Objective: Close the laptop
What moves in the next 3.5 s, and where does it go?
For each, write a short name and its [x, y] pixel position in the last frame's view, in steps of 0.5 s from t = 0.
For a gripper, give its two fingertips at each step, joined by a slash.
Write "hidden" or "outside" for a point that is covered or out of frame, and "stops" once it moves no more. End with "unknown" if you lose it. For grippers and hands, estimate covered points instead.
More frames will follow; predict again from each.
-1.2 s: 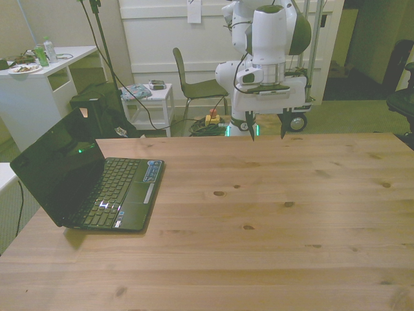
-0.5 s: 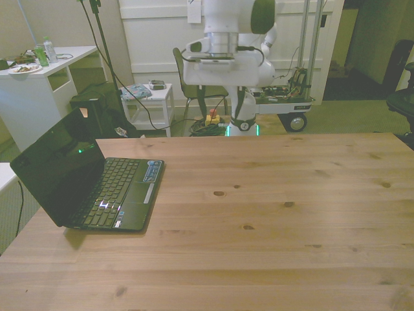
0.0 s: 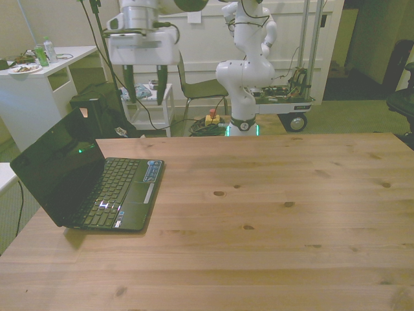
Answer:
black laptop: [90, 176] [90, 176] [90, 176] [90, 176] [90, 176] [92, 176] [98, 178] [115, 190]
gripper: [136, 100]/[160, 102] [83, 92]/[104, 93] [52, 95]/[68, 98] [39, 99]/[53, 103] [38, 102]/[47, 105] [43, 119]/[47, 121] [60, 149]/[61, 150] [109, 180]/[109, 180]

